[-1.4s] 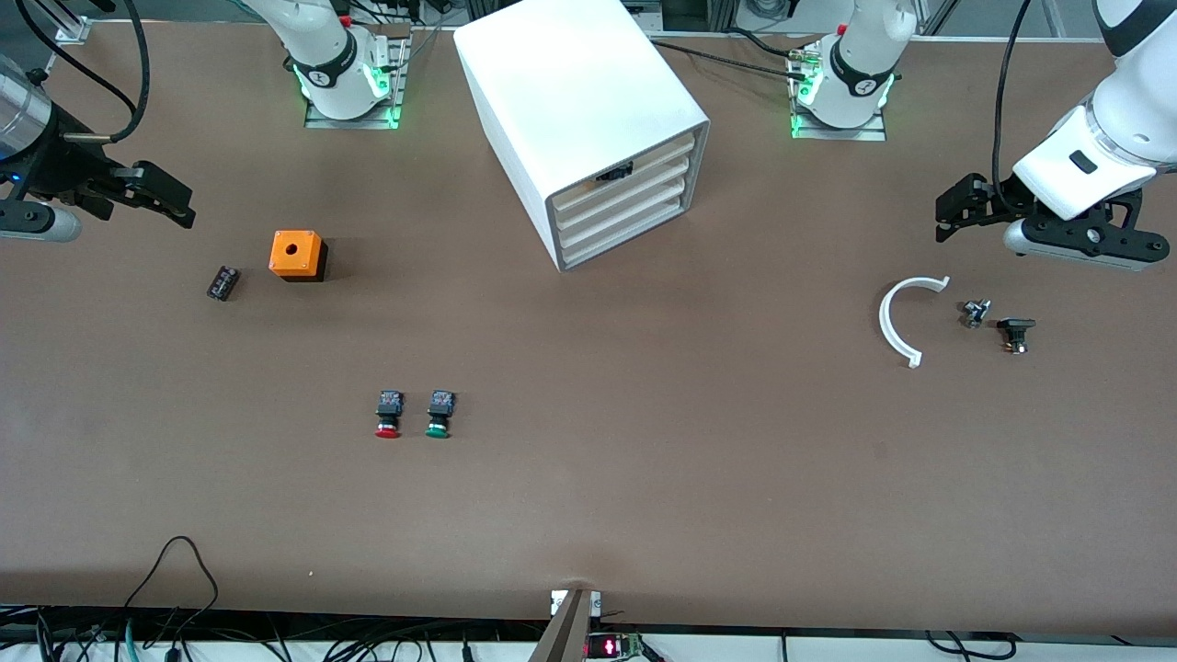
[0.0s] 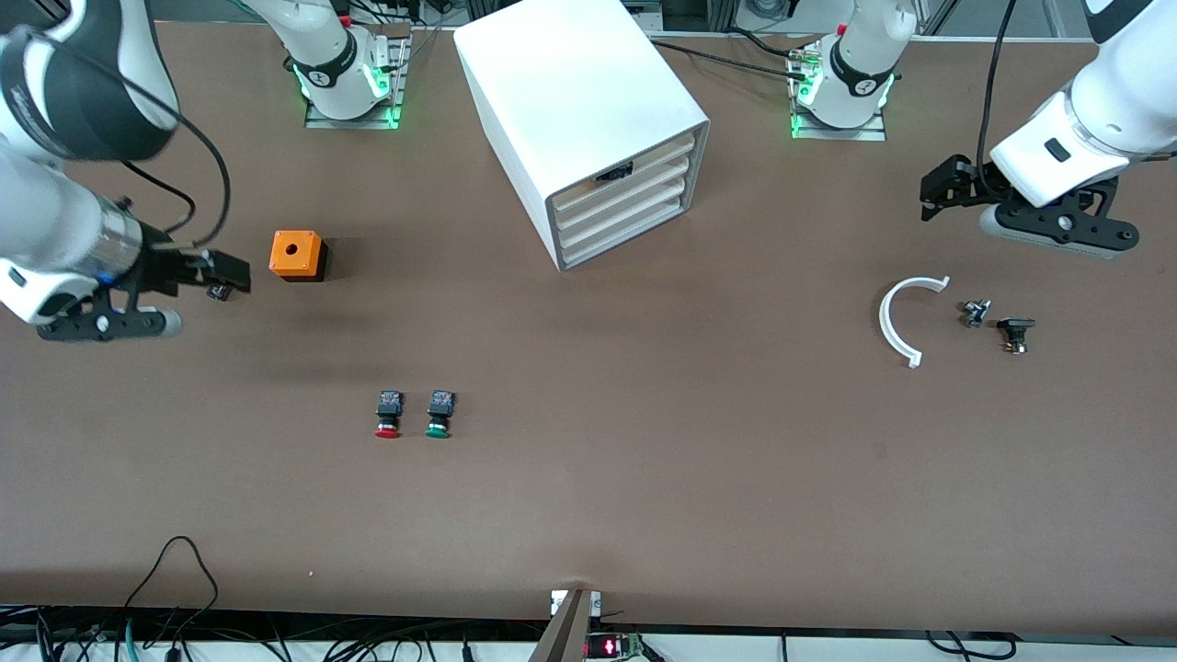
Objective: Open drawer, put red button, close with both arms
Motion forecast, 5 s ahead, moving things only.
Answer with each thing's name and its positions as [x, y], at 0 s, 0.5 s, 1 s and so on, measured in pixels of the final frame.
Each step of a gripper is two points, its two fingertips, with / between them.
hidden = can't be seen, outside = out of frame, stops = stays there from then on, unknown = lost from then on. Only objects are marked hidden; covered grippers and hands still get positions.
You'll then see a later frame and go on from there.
red push button: [390, 414] [390, 414] [390, 414] [390, 414] [390, 414] [390, 414] [388, 414] [384, 416] [397, 412] [473, 376] [550, 329]
white drawer: [596, 147] [596, 147] [596, 147] [596, 147] [596, 147] [596, 147] [596, 147] [600, 156] [642, 222] stops
robot's left gripper: [925, 214]/[998, 229] [846, 150]/[908, 175] [749, 175]/[787, 208] [701, 196]/[719, 224] [673, 191]/[681, 217] [651, 177]/[657, 194] [648, 180]/[649, 185] [652, 191]/[653, 195] [700, 264]/[700, 269] [708, 263]/[711, 278] [757, 255]/[780, 273]
robot's right gripper: [180, 292]/[246, 290] [250, 360]/[308, 364] [313, 386]/[366, 388] [339, 401]/[387, 404] [359, 403]/[405, 405] [383, 403]/[403, 403] [379, 403]/[399, 404] [379, 396]/[400, 401] [401, 386]/[423, 395] [483, 352]/[503, 366] [558, 310]/[575, 327]

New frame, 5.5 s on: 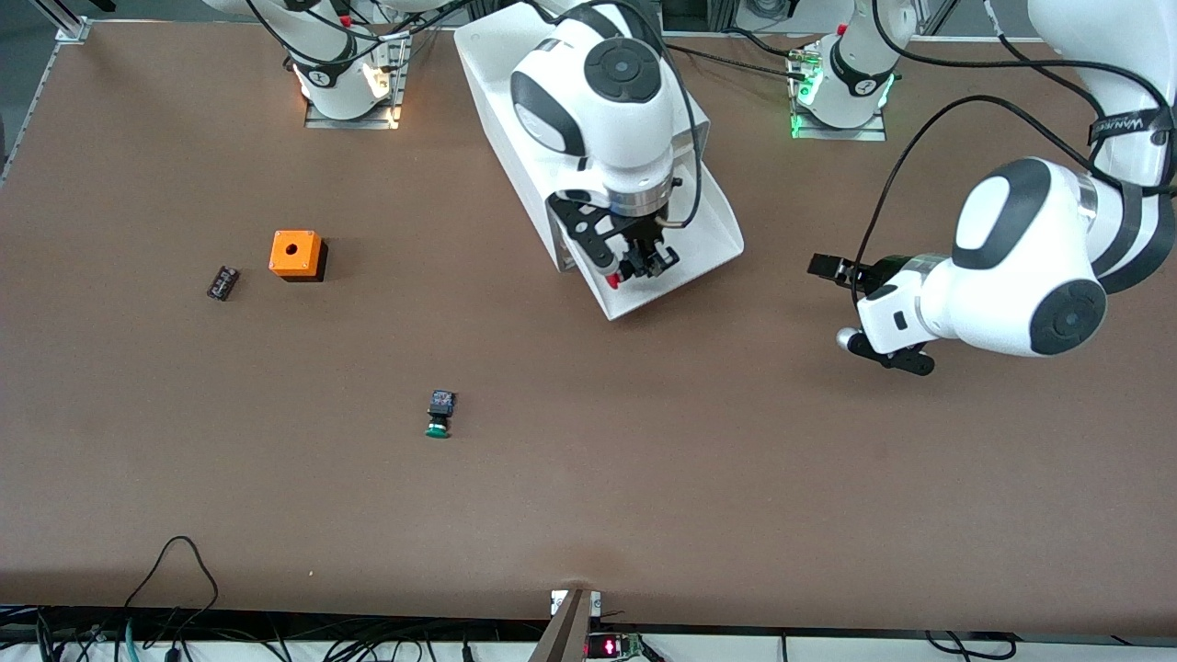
red push button: [629, 269] [645, 281] [647, 281] [648, 281] [649, 281] [649, 281] [649, 281] [649, 281] [633, 258] [615, 226] [605, 209]
white drawer: [644, 226] [644, 226] [644, 226] [644, 226] [644, 226] [644, 226] [644, 226] [644, 226] [629, 201] [610, 169] [599, 152]
robot's left gripper: [812, 266]/[862, 284] [878, 293]/[943, 311] [900, 289]/[970, 306] [900, 288]/[971, 304] [867, 280]/[938, 284] [773, 300]/[835, 290] [714, 329]/[763, 313] [675, 315]/[721, 298] [650, 282]/[696, 269] [629, 244]/[676, 234] [621, 228]/[668, 216]
robot's right gripper: [636, 254]/[651, 272] [652, 268]/[663, 286] [652, 263]/[670, 291] [625, 276]/[654, 320] [513, 332]/[549, 377] [378, 373]/[426, 409] [255, 379]/[312, 397] [172, 339]/[234, 345] [143, 281]/[209, 287] [126, 253]/[194, 259] [87, 237]/[159, 244]

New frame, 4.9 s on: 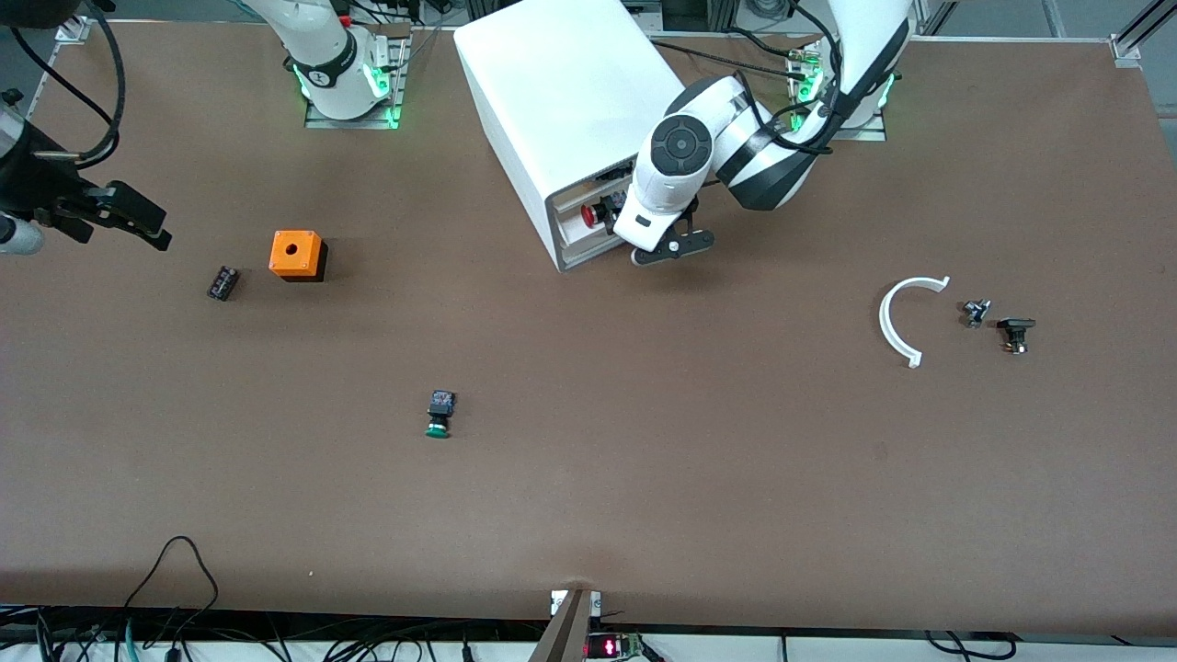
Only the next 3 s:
robot's left gripper: [622, 230]/[669, 217] [617, 221]/[663, 209] [634, 225]/[683, 211] [722, 255]/[780, 247] [794, 230]/[859, 230] [907, 224]/[976, 242] [937, 245]/[1008, 263]

